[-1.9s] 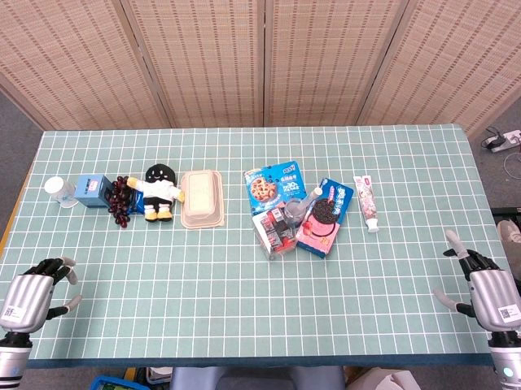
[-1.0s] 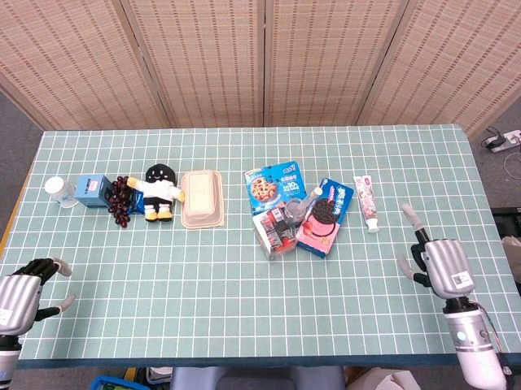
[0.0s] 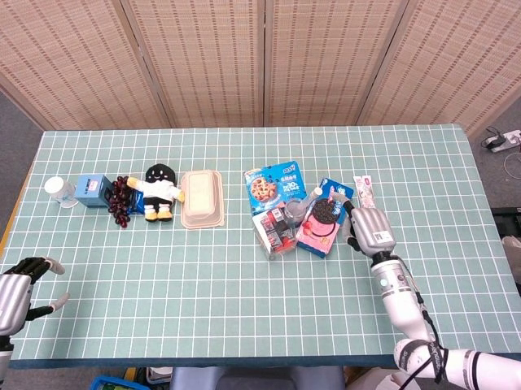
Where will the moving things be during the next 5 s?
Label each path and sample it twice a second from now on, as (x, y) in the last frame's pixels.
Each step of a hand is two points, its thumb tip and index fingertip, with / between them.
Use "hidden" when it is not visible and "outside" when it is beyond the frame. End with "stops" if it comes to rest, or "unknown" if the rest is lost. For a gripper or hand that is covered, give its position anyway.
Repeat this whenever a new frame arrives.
clear test tube with white cap: (304, 206) (304, 206) (300, 209) (295, 214) (296, 214) (296, 214) (296, 214) (296, 214) (295, 214) (296, 216) (299, 215)
left robot hand: (68, 294)/(64, 272) (63, 293)/(58, 270) (58, 291)/(51, 268) (55, 290)/(47, 267) (57, 291)/(50, 268) (56, 291)/(49, 268) (55, 291)/(47, 268) stops
right robot hand: (346, 221)/(333, 194) (330, 221)/(319, 197) (317, 221)/(306, 199) (309, 220)/(295, 195) (310, 218)/(301, 188) (304, 222)/(302, 188) (298, 222)/(298, 192) (291, 217)/(292, 197) (287, 213)/(289, 203) (287, 212)/(292, 207) (290, 211)/(297, 207)

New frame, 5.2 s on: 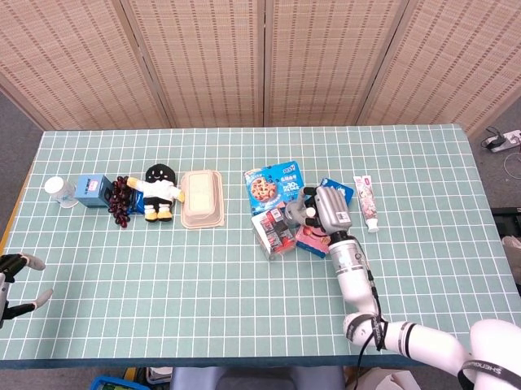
clear test tube with white cap: (300, 214) (304, 214) (300, 226) (291, 249) (294, 260) (298, 263) (303, 261) (304, 258) (311, 255) stops
right robot hand: (291, 210)/(299, 206) (297, 209)/(304, 207) (288, 221)/(296, 221) (277, 243)/(287, 243) (280, 257)/(288, 256) (285, 260)/(293, 260) (291, 259)/(299, 258) (293, 254)/(301, 256) (298, 249)/(306, 251) stops

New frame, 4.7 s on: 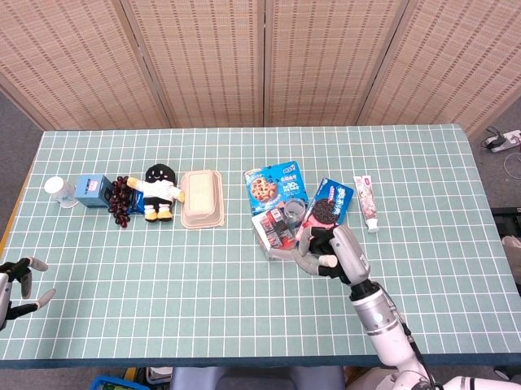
clear test tube with white cap: (303, 258) (315, 256) (304, 251) (315, 228) (320, 209) (317, 205) (315, 205) (312, 206) (305, 209) (303, 210) (301, 211)
left robot hand: (55, 290)/(47, 268) (55, 290)/(47, 268) (55, 290)/(46, 268) (54, 290)/(45, 268) (52, 290)/(44, 267) (50, 289)/(41, 267) (48, 289)/(39, 266) stops
right robot hand: (294, 251)/(302, 253) (300, 247)/(309, 249) (296, 244)/(304, 246) (307, 220)/(315, 222) (315, 201)/(322, 203) (311, 196)/(317, 198) (307, 195)/(315, 197) (303, 195)/(310, 198) (296, 199)/(304, 200) (293, 200)/(300, 202) (291, 200)/(298, 202)

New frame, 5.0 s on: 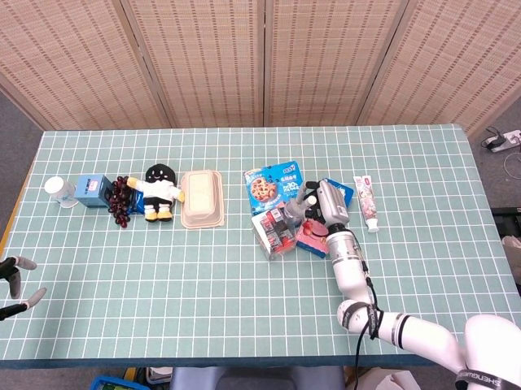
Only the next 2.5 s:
left robot hand: (46, 288)/(36, 266) (46, 288)/(37, 266) (52, 290)/(44, 267) (63, 293)/(57, 271) (71, 297)/(67, 274) (76, 299)/(72, 276)
right robot hand: (291, 200)/(298, 202) (291, 212)/(303, 166) (325, 229)/(335, 170) (379, 256)/(382, 213) (420, 271)/(427, 236) (443, 278)/(453, 246)

